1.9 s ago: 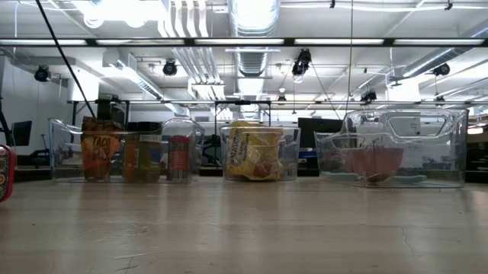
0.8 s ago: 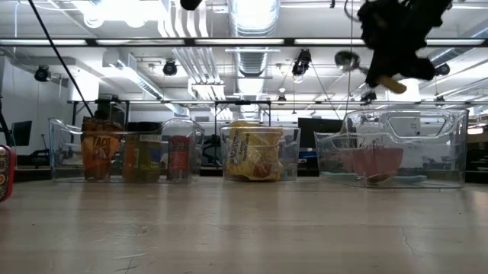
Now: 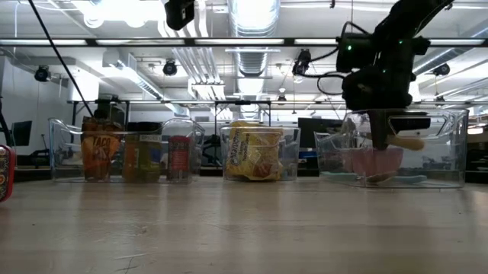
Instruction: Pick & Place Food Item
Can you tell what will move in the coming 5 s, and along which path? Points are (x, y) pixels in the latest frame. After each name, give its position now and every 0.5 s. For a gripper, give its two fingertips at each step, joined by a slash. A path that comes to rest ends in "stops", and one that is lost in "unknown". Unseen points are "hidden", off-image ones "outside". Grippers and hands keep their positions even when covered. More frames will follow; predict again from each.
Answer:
metal scoop with wooden handle: (379, 135) (382, 148) (382, 148) (395, 152) (383, 149) (378, 154) (378, 161) (377, 166) (376, 170) (375, 175) (374, 176)
clear plastic utensil bin: (392, 148) (392, 148) (392, 148) (398, 138) (392, 146) (389, 148) (386, 147) (385, 147) stops
robot's left gripper: outside (222, 0)/outside outside (222, 0)/outside (222, 1)/outside (222, 1)/outside (222, 2)/outside (222, 2)/outside (222, 2)/outside (220, 4)/outside (217, 9)/outside
robot's right gripper: (377, 147)/(379, 148) (382, 164)/(384, 164) (382, 164)/(383, 165) (397, 166)/(399, 167) (382, 158)/(384, 159) (369, 167)/(371, 168) (373, 173)/(375, 173) (373, 173)/(375, 173) (368, 172)/(380, 174) (367, 167)/(379, 170) (365, 145)/(377, 149)

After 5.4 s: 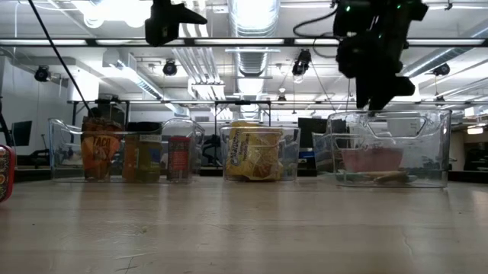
robot's left gripper: (205, 23)/outside (175, 45)/(179, 18) (103, 43)/(85, 13) outside/(6, 74) outside outside outside outside/(21, 88) outside outside outside
robot's right gripper: (360, 110)/(370, 118) (343, 63)/(348, 79) (351, 45)/(352, 67) (341, 6)/(340, 32) (325, 17)/(324, 42) (322, 19)/(322, 44) (320, 17)/(320, 42) (317, 13)/(318, 39) (315, 7)/(315, 35) stops

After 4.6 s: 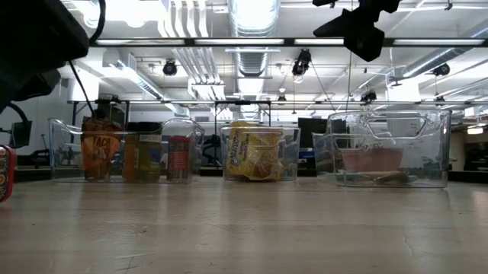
red smoked paprika tin: (5, 174) (6, 172) (7, 170) (12, 163) (119, 89) (205, 60) (225, 42) (230, 29) (234, 22) (240, 7) (244, 3)
robot's left gripper: outside outside outside outside (125, 105)/(161, 64) (210, 89)/(233, 60) (224, 52)/(244, 21) (229, 45)/(248, 13) (232, 44)/(249, 10) (245, 20)/outside (249, 13)/outside
robot's right gripper: (315, 7)/(315, 34) (315, 7)/(314, 33) (316, 7)/(315, 34) (315, 7)/(315, 34) outside/(305, 9) outside/(312, 13) outside/(276, 0) outside/(262, 4) outside/(260, 23) outside/(260, 10) outside/(266, 3)

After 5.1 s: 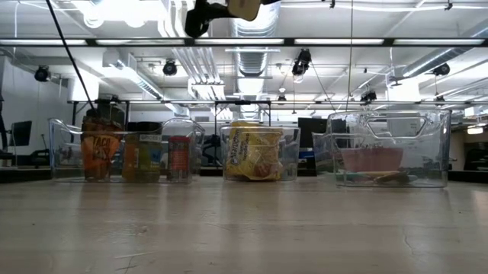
red smoked paprika tin: (244, 2) (244, 3) (245, 6) (246, 9) (248, 11) (249, 13) (250, 14) hidden hidden hidden hidden
robot's left gripper: (249, 13)/outside (251, 9)/outside (249, 11)/outside (247, 17)/outside (244, 22)/outside (243, 20)/outside (243, 20)/outside outside outside outside outside
robot's right gripper: outside/(263, 4) outside/(257, 10) outside/(257, 12) (240, 2)/(257, 19) (242, 5)/(258, 21) (243, 7)/(258, 22) (242, 1)/(257, 16) outside outside outside outside

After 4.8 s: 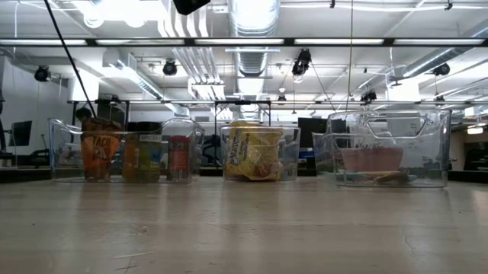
red smoked paprika tin: hidden hidden hidden hidden hidden hidden (165, 9) (143, 18) (110, 63) (95, 96) (100, 110)
robot's left gripper: outside outside outside outside outside outside outside (148, 26)/(141, 1) (111, 69)/(109, 60) (95, 99)/(102, 93) (101, 105)/(109, 102)

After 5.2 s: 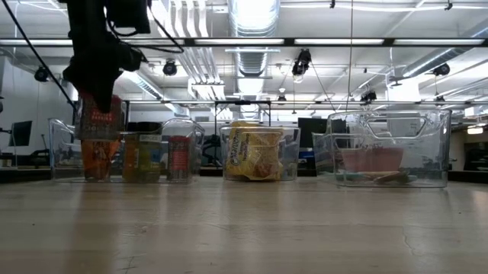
red smoked paprika tin: (99, 116) (97, 133) (98, 142) (98, 150) (100, 155) (95, 156) stops
robot's left gripper: (97, 115)/(105, 113) (94, 133)/(103, 132) (96, 141)/(105, 139) (94, 151)/(103, 151) (95, 156)/(104, 155) (87, 159)/(97, 157) (90, 158)/(100, 155) (88, 158)/(101, 154) (97, 143)/(111, 138) (94, 138)/(106, 132) (92, 129)/(104, 124)

